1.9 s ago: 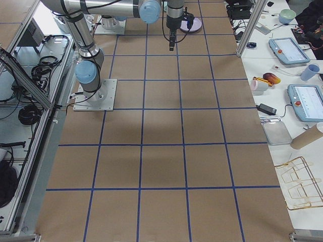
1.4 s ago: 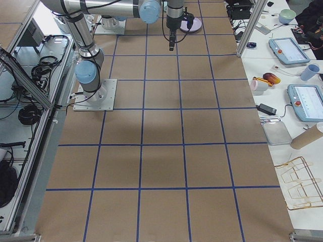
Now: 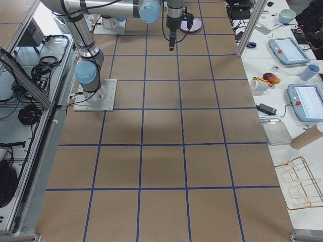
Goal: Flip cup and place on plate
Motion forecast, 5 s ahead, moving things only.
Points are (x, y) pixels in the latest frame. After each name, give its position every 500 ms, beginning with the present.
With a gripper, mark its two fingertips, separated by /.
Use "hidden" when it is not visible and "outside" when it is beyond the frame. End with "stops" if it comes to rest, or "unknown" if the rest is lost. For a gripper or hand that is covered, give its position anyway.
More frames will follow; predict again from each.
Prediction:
light teal cup: hidden hidden hidden hidden (193, 7) (193, 11) (193, 15) stops
right gripper: outside outside outside outside (191, 6)/(191, 3) (191, 10)/(191, 6) (191, 14)/(191, 10) (191, 13)/(191, 9) (190, 11)/(190, 7) (189, 10)/(189, 6) outside

